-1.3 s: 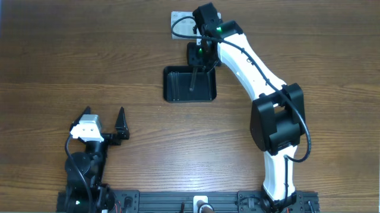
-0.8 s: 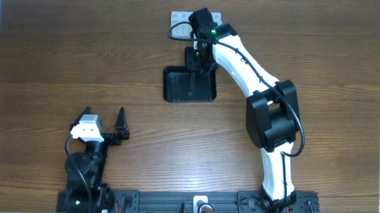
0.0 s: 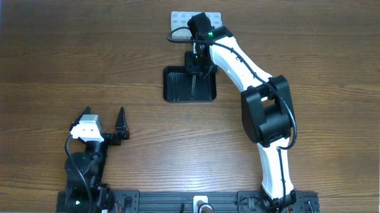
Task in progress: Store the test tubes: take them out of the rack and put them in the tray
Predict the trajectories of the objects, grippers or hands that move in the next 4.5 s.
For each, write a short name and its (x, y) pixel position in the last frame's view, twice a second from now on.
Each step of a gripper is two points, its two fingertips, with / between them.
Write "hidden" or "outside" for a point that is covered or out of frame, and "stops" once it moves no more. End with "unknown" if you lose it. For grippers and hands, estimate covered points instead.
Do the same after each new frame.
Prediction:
robot's right gripper: (192, 71)/(194, 72) (186, 71)/(200, 72) (183, 44)/(207, 40) outside (283, 47)/(326, 47) (280, 94)/(317, 98) (278, 103)/(312, 109) (276, 105)/(310, 111) stops

